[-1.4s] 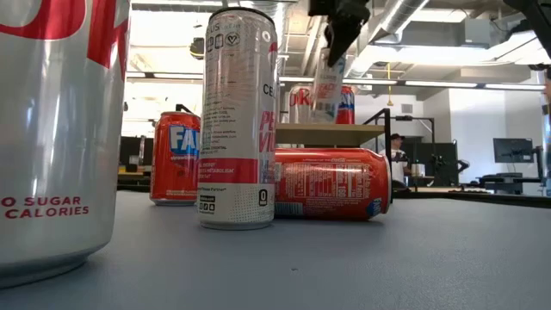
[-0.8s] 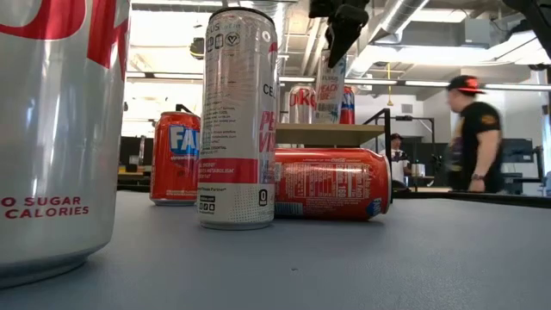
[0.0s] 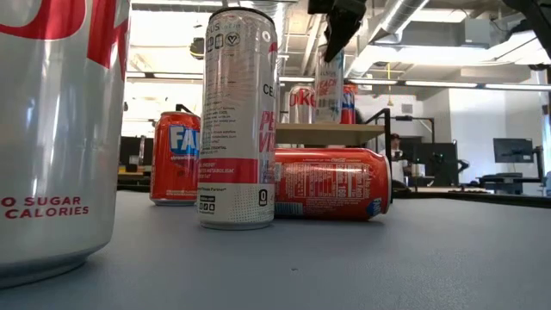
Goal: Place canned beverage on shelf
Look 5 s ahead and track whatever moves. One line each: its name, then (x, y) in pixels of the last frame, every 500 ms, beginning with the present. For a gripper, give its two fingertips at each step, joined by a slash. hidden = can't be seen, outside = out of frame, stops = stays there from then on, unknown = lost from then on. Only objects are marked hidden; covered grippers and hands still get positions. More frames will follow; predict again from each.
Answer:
slim white Celsius can: (329, 84) (329, 86) (329, 88) (329, 90) (329, 90) (329, 90) (329, 90) (329, 90) (324, 90) (313, 90) (308, 90)
robot's right gripper: (326, 62)/(324, 66) (324, 59)/(323, 65) (325, 60)/(324, 66) (326, 64)/(326, 67) (320, 33)/(320, 36) outside/(381, 9) (355, 72)/(369, 76) (353, 91)/(356, 91) (342, 84)/(342, 84) (325, 88)/(325, 88) (338, 63)/(338, 63)

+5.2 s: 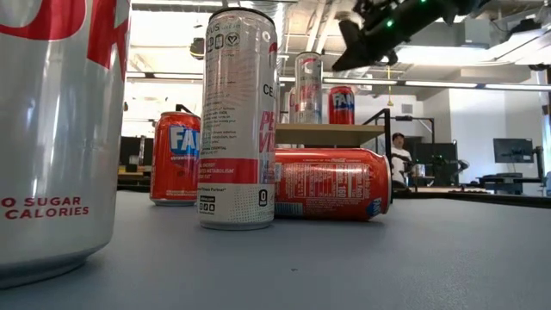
slim white Celsius can: (308, 90) (297, 90) (288, 90) (288, 90) (287, 91) (286, 91) stops
robot's right gripper: (334, 69)/(334, 69) (319, 100)/(319, 100) (304, 95)/(304, 95) (306, 91)/(306, 91) (299, 84)/(299, 84) (299, 82)/(299, 82) (299, 86)/(299, 86) (293, 56)/(293, 56) (290, 22)/(290, 22) (301, 53)/(301, 53) (300, 91)/(300, 91)

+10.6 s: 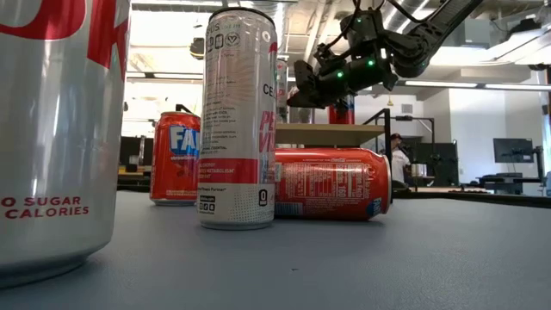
robot's right gripper: (289, 102)/(289, 102) (288, 105)/(288, 105) (285, 106)/(285, 106) (280, 95)/(280, 95) (281, 97)/(281, 97) (281, 97)/(281, 97) (280, 99)/(280, 99) (283, 100)/(283, 100) (283, 97)/(283, 97) (271, 113)/(271, 113) (285, 107)/(285, 107)

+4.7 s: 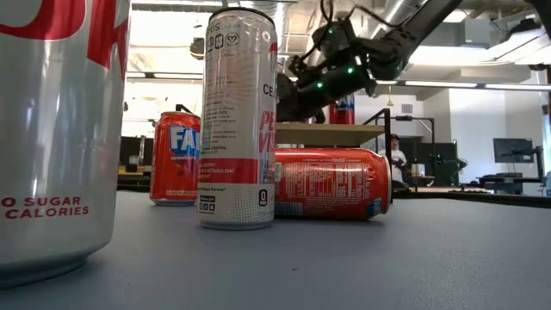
robot's right gripper: (267, 118)/(267, 118) (288, 113)/(288, 113) (283, 115)/(283, 115) (290, 119)/(290, 119) (283, 113)/(283, 113) (283, 118)/(283, 118) (307, 73)/(307, 73) outside (370, 34)/(360, 58) (382, 37)/(373, 65) (374, 78)/(369, 95)

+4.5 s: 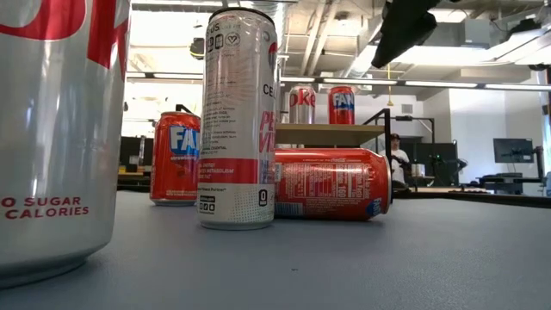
robot's right gripper: (382, 37)/(373, 65) (374, 78)/(369, 95) (371, 99)/(366, 111) (370, 99)/(365, 111) (363, 94)/(359, 108) (363, 94)/(359, 108) (361, 95)/(359, 109) (361, 95)/(359, 109) (339, 77)/(339, 95) (326, 2)/(325, 33) outside

